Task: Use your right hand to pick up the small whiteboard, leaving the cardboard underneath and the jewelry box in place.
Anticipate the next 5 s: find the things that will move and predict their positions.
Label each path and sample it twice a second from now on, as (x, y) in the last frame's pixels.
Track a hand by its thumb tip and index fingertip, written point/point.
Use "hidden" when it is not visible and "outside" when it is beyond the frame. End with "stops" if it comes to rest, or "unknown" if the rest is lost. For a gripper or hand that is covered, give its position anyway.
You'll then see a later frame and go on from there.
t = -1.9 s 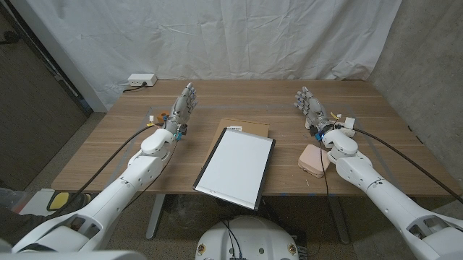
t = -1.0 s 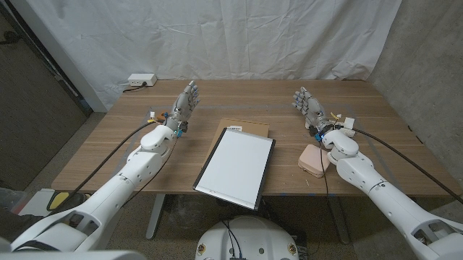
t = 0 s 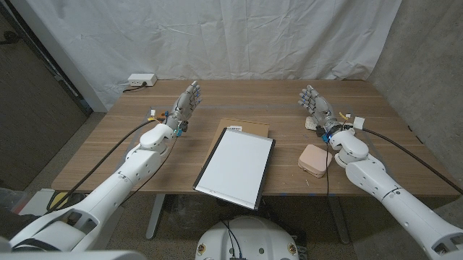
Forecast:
right robot hand: (309, 86)/(302, 90) (311, 85)/(305, 89) (310, 85)/(305, 89) (313, 86)/(307, 90) (316, 87)/(310, 91) (320, 88)/(313, 91) (324, 88)/(316, 91) (327, 90)/(319, 92) (331, 92)/(323, 95) (332, 94)/(323, 97) (333, 96)/(323, 98)

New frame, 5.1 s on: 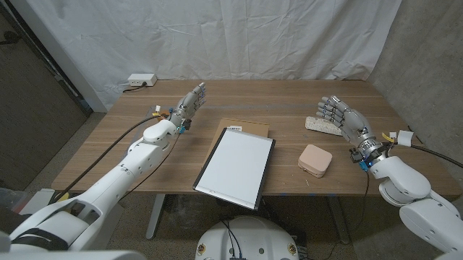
right robot hand: (333, 97)/(323, 98) (335, 101)/(324, 102) (336, 105)/(326, 106) (337, 110)/(325, 111) (334, 117)/(321, 118) (334, 125)/(320, 126) (333, 131)/(319, 133) (330, 138)/(317, 142) (329, 144)/(316, 149) (328, 150)/(315, 157) (323, 157)/(311, 164)

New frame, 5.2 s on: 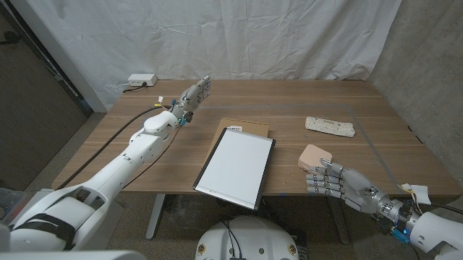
left robot hand: (208, 76)/(211, 82) (207, 75)/(209, 81) (205, 76)/(208, 81) (206, 75)/(207, 80) (204, 74)/(206, 80) (202, 74)/(205, 79) (202, 75)/(205, 80) (201, 75)/(204, 80) (199, 76)/(203, 80) (198, 77)/(201, 81) (196, 78)/(200, 82)
right robot hand: (320, 160)/(310, 168) (316, 165)/(305, 174) (314, 171)/(304, 181) (310, 175)/(301, 187) (304, 178)/(296, 190) (298, 179)/(290, 193) (294, 180)/(286, 195) (288, 182)/(280, 197) (281, 184)/(273, 199) (275, 184)/(267, 199) (271, 184)/(263, 199)

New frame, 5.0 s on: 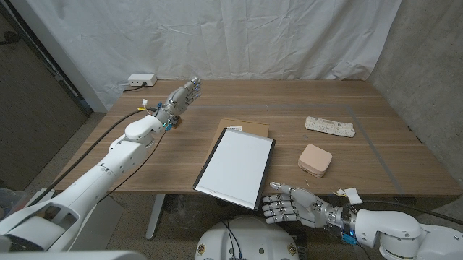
right robot hand: (271, 184)/(263, 199) (266, 182)/(259, 199) (263, 182)/(256, 199) (259, 181)/(253, 198) (255, 180)/(250, 197) (252, 180)/(249, 197) (249, 181)/(247, 197) (247, 185)/(246, 198) (247, 188)/(246, 199) (247, 189)/(248, 198) (248, 187)/(250, 195)

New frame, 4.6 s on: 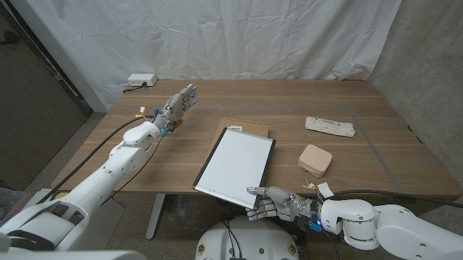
small whiteboard: (237, 165) (237, 165) (237, 164) (237, 163) (237, 162) (237, 161) (238, 160) (239, 157) (241, 154) (242, 148) (245, 144)
right robot hand: (247, 189)/(249, 197) (249, 187)/(251, 194) (249, 185)/(252, 192) (250, 184)/(252, 191) (251, 182)/(253, 189) (252, 179)/(254, 187) (253, 177)/(256, 185) (254, 174)/(257, 182) (256, 171)/(259, 179) (258, 166)/(261, 175) (260, 162)/(263, 170)

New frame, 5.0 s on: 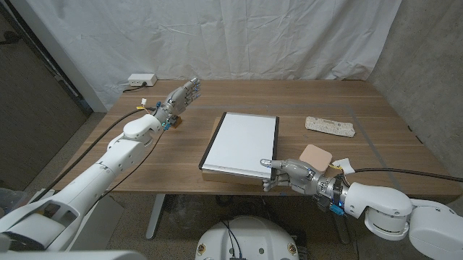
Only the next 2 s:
small whiteboard: (245, 144) (247, 139) (249, 133) (251, 129) (252, 125)
right robot hand: (260, 162)/(263, 170) (263, 157)/(266, 165) (266, 152)/(269, 161) (268, 148)/(271, 157) (270, 145)/(273, 154)

